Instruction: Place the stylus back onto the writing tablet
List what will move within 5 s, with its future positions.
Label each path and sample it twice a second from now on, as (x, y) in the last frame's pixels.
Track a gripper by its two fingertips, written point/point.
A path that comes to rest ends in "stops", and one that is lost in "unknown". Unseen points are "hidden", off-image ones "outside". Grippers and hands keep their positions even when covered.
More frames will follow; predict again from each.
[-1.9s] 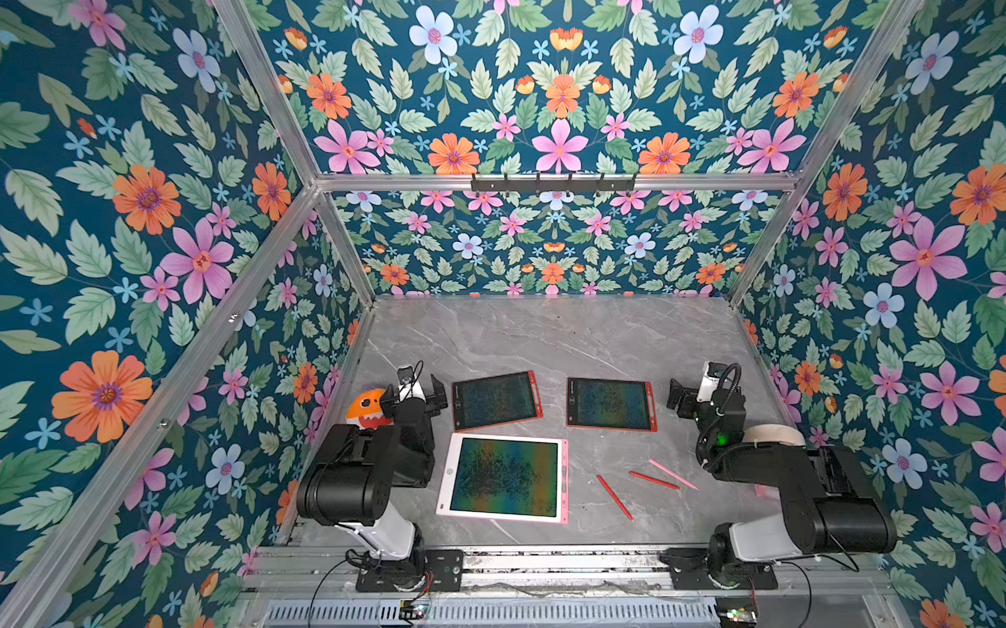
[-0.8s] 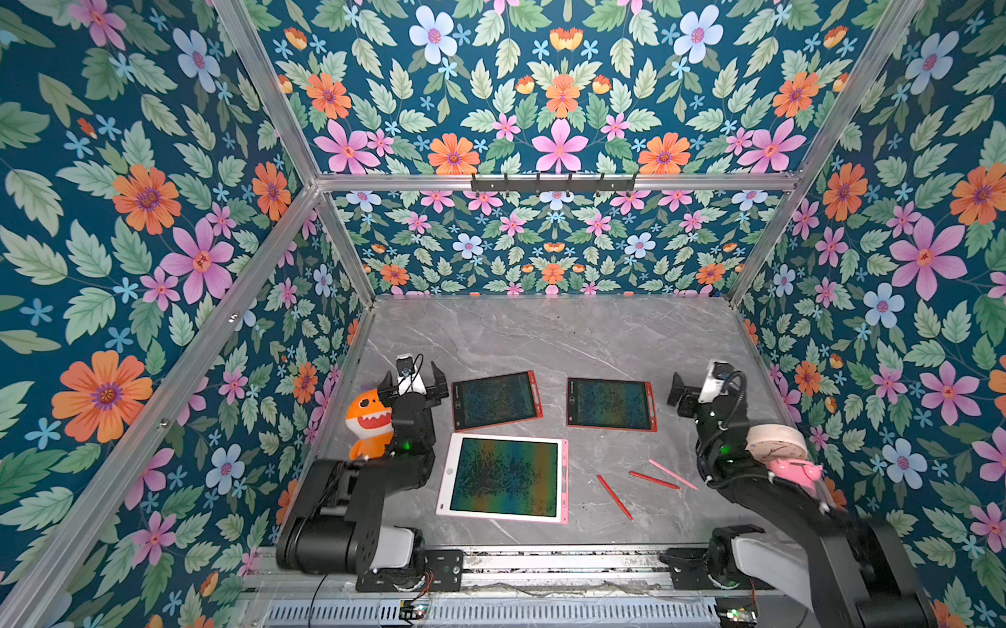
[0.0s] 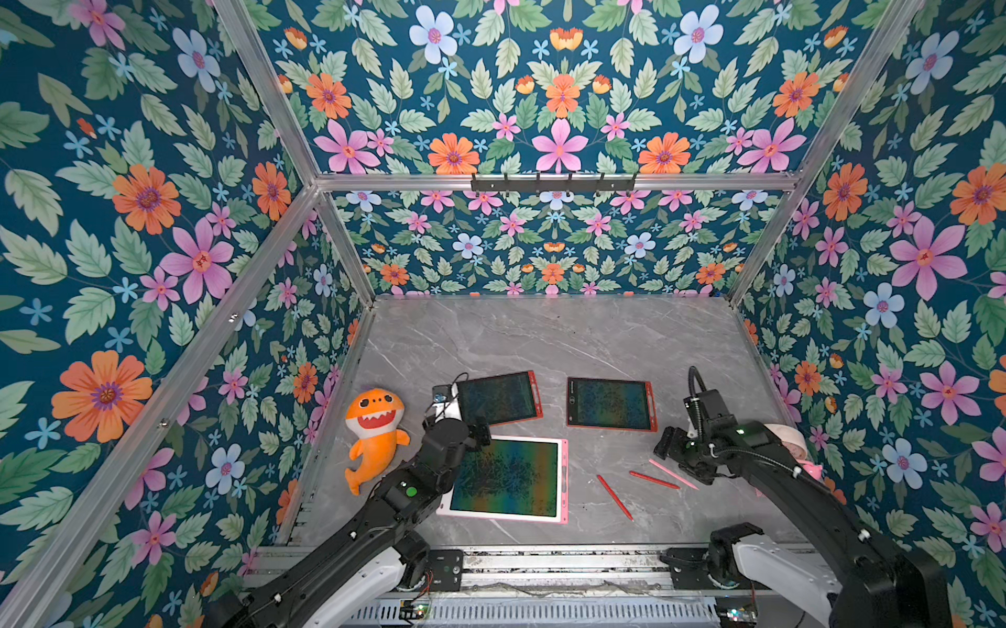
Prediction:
pink stylus: (673, 474) (673, 474) (673, 474) (668, 482) (666, 486) (664, 482) (660, 473) (658, 457) (659, 430) (656, 410) (637, 416)
left gripper: (446, 421)/(483, 419) (519, 460)/(549, 458) (523, 471)/(549, 473) (519, 470)/(544, 471) (517, 468)/(543, 469) (524, 460)/(548, 462) (537, 447)/(555, 452) (546, 436)/(561, 441) (551, 426)/(565, 430) (548, 420)/(561, 423) (515, 429)/(529, 434)
right gripper: (659, 452)/(687, 471) (663, 454)/(693, 476) (662, 458)/(690, 479) (653, 470)/(680, 490) (654, 474)/(675, 490) (656, 471)/(671, 481) (655, 466)/(665, 472) (654, 452)/(662, 455) (656, 423)/(664, 425) (653, 402)/(661, 404) (635, 412)/(642, 415)

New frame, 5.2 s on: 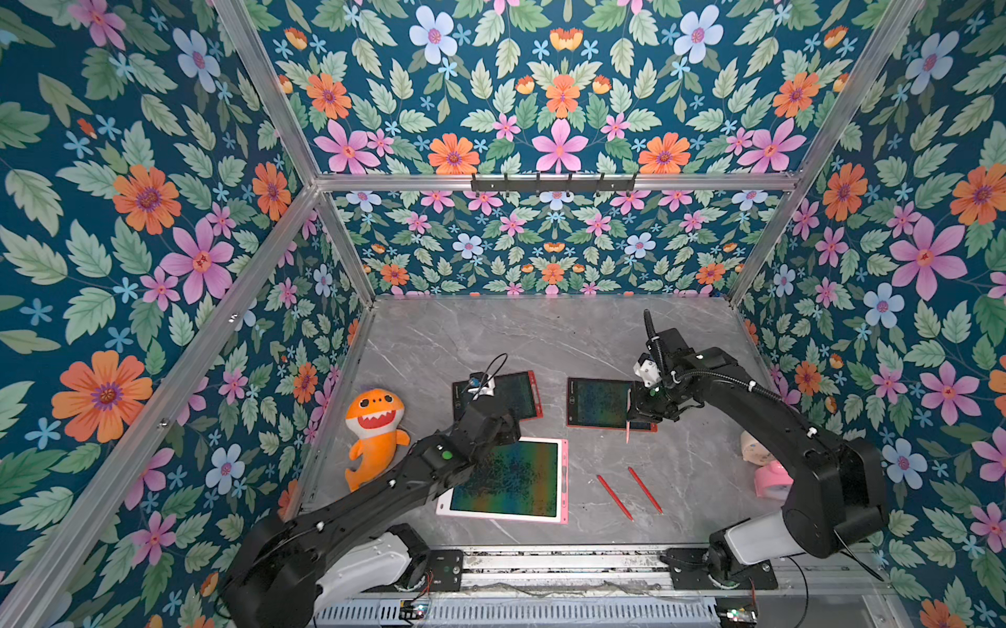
pink stylus: (629, 419) (592, 457) (570, 470) stops
left gripper: (501, 433)/(516, 438) (467, 467)/(480, 471) (457, 483)/(470, 486) stops
right gripper: (627, 416)/(635, 419) (591, 454)/(598, 457) (568, 466)/(576, 469) (564, 469)/(571, 473) (562, 470)/(570, 473) (561, 473)/(567, 476) (560, 473)/(567, 476) (561, 472)/(567, 475) (563, 463)/(570, 466) (563, 450)/(571, 454) (561, 441)/(569, 445)

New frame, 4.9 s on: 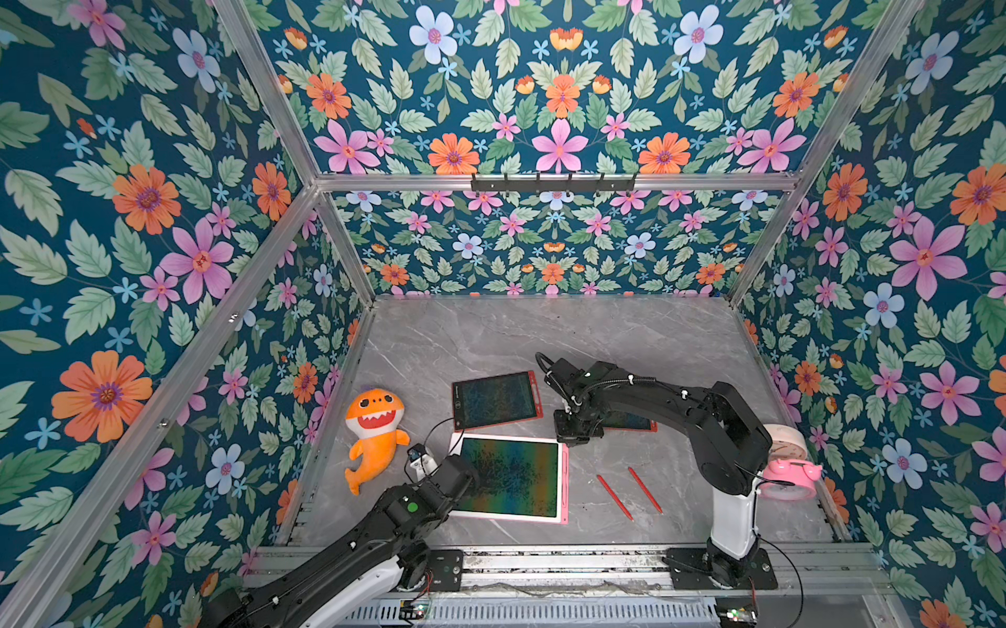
right gripper: (561, 441)/(569, 444) (559, 443)/(567, 446) (558, 445)/(566, 448) (559, 446)/(567, 449) (557, 442)/(565, 445) (559, 454)/(567, 457) (558, 459)/(566, 463) stops

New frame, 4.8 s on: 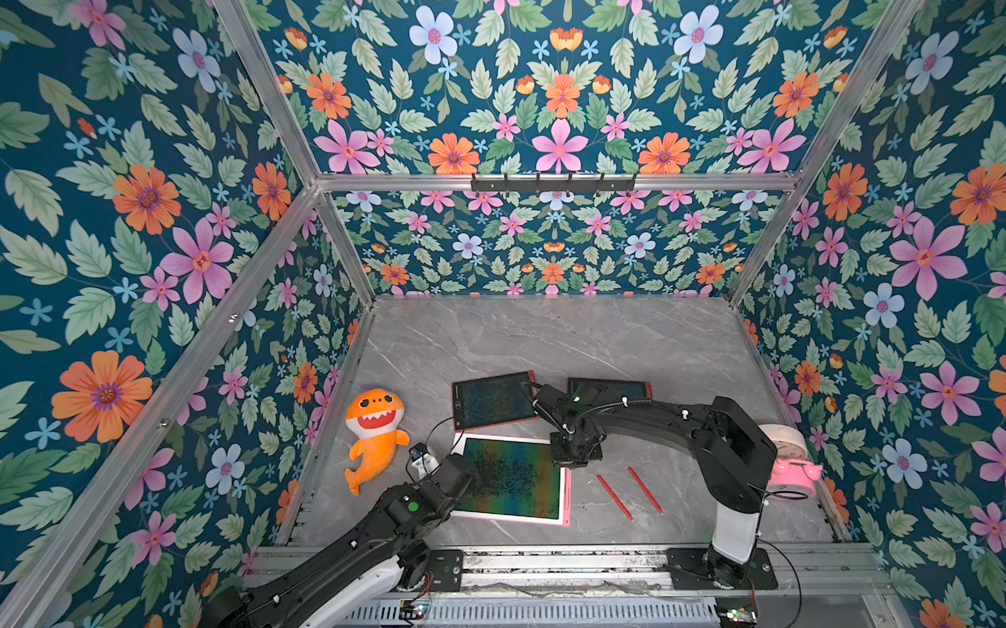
right gripper: (560, 463)/(567, 466) (558, 467)/(566, 470) (558, 468)/(566, 471) (559, 469)/(567, 472) (562, 468)/(570, 471) (561, 475)/(569, 478) (558, 484)/(566, 487) stops

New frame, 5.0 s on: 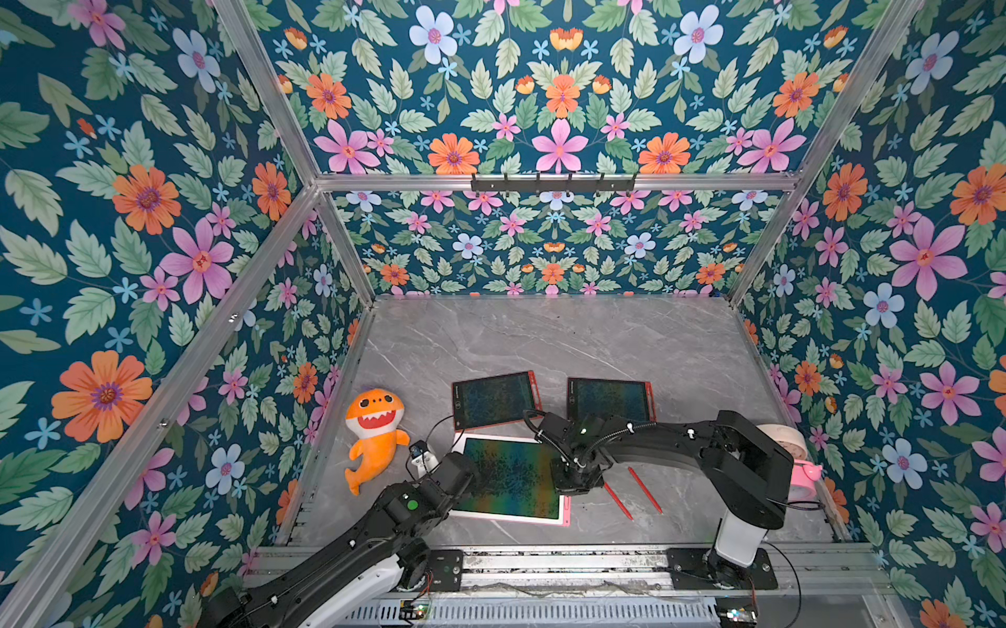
red stylus: (644, 488) (644, 488) (644, 488) (644, 488) (644, 488) (644, 488) (644, 488) (642, 486) (640, 483) (652, 450) (665, 408)
left gripper: (462, 485)/(475, 488) (464, 482)/(476, 485) (464, 482)/(476, 485) (464, 482)/(476, 485) (464, 482)/(476, 485) (467, 476)/(479, 479) (475, 468)/(487, 471) (477, 467)/(489, 470) (479, 465)/(491, 468) (504, 429)/(517, 431) (537, 387)/(549, 388)
right gripper: (558, 490)/(566, 493) (564, 471)/(572, 474) (562, 466)/(570, 469) (560, 463)/(567, 466) (560, 466)/(567, 469) (607, 460)/(621, 465) (640, 479)/(659, 490) (638, 479)/(653, 486) (636, 479)/(646, 482) (648, 448)/(656, 450) (662, 408)/(670, 411)

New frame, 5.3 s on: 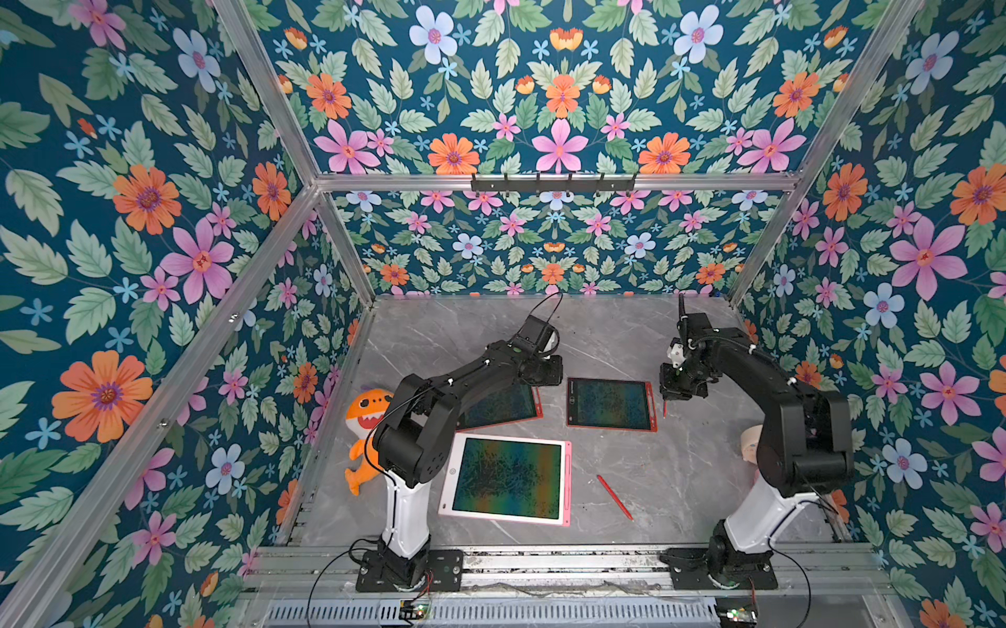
left gripper: (547, 382)/(560, 382) (558, 400)/(571, 402) (560, 411)/(572, 413) stops

